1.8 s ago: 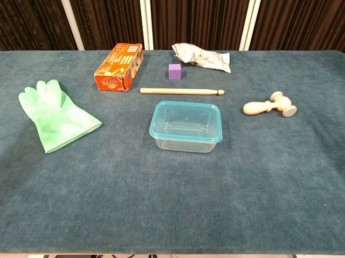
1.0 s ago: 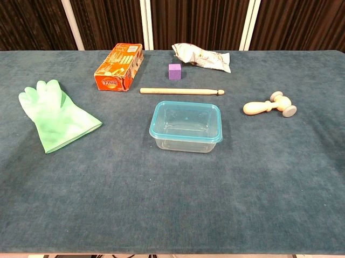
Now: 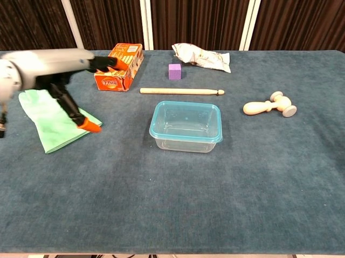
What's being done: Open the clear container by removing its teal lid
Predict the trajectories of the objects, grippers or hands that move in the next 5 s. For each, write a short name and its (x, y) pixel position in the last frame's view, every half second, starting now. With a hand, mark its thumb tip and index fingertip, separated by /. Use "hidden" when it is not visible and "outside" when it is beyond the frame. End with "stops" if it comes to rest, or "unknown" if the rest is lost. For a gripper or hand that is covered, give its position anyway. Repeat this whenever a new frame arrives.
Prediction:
teal lid: (187, 121) (187, 121) (187, 121) (187, 121) (191, 122) (190, 121) (178, 118) (187, 126) (191, 131) (196, 134) (198, 136)
clear plastic container: (186, 128) (186, 128) (186, 128) (187, 128) (191, 129) (190, 129) (178, 126) (187, 134) (191, 138) (195, 141) (197, 143)
left robot hand: (100, 130)/(127, 68) (151, 135)/(168, 81) (168, 141)/(180, 89) (180, 146)/(189, 96) (187, 148)/(195, 99) (184, 148)/(197, 99) (169, 146)/(192, 97) (176, 153)/(201, 104) (182, 157)/(205, 108) (188, 161)/(209, 112) (190, 162)/(211, 112)
right robot hand: outside outside outside outside outside outside outside (312, 157)/(301, 84) (283, 165)/(273, 93) (257, 172)/(248, 101) (241, 164)/(238, 95)

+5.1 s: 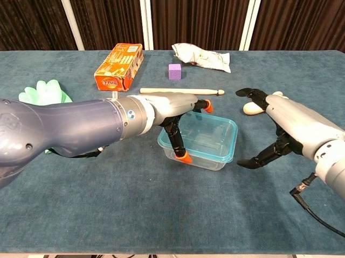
teal lid: (198, 136) (200, 137) (200, 136) (199, 136) (200, 135) (200, 134) (198, 132) (197, 132) (197, 132) (197, 132) (208, 128)
clear plastic container: (198, 143) (199, 144) (199, 143) (199, 143) (199, 143) (199, 143) (198, 141) (196, 141) (197, 141) (196, 141) (214, 147)
right robot hand: (238, 162)/(236, 94) (231, 163)/(232, 95) (229, 166)/(230, 97) (227, 165)/(230, 97) (226, 163)/(231, 95) (224, 159)/(232, 91) (220, 156)/(230, 90) (218, 153)/(230, 88) (219, 153)/(232, 88) (217, 152)/(230, 88) (209, 136)/(229, 76)

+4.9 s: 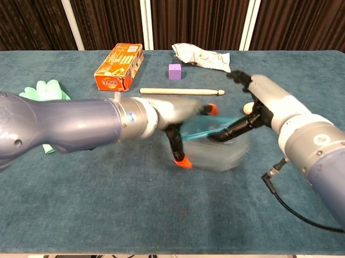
teal lid: (206, 128) (217, 128) (231, 126) (230, 119) (225, 116) (224, 115) (224, 111) (231, 92) (248, 65) (293, 66) (331, 83)
clear plastic container: (212, 147) (221, 148) (226, 145) (224, 140) (225, 139) (228, 143) (229, 149) (227, 163) (227, 167) stops
left robot hand: (191, 167)/(216, 114) (194, 170)/(222, 117) (194, 161)/(222, 107) (191, 149)/(218, 96) (189, 143)/(217, 88) (186, 139)/(215, 83) (180, 137)/(209, 82) (176, 137)/(205, 80) (174, 126)/(201, 69) (157, 105)/(182, 46) (129, 90)/(154, 29)
right robot hand: (208, 137)/(227, 75) (214, 135)/(233, 77) (217, 132)/(231, 83) (225, 121)/(226, 99) (231, 113)/(224, 106) (232, 108)/(224, 105) (232, 101)/(224, 101) (236, 80)/(230, 81) (252, 48)/(247, 48) (300, 48)/(294, 50) (334, 53)/(326, 56)

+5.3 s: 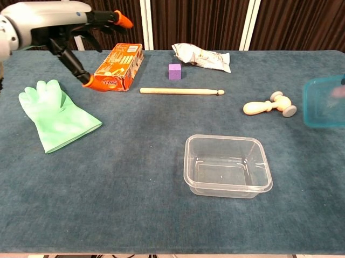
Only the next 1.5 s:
teal lid: (340, 101) (340, 120) (339, 123) (339, 123)
left robot hand: (107, 90)/(132, 26) (66, 99)/(92, 27) (38, 110)/(66, 33) outside

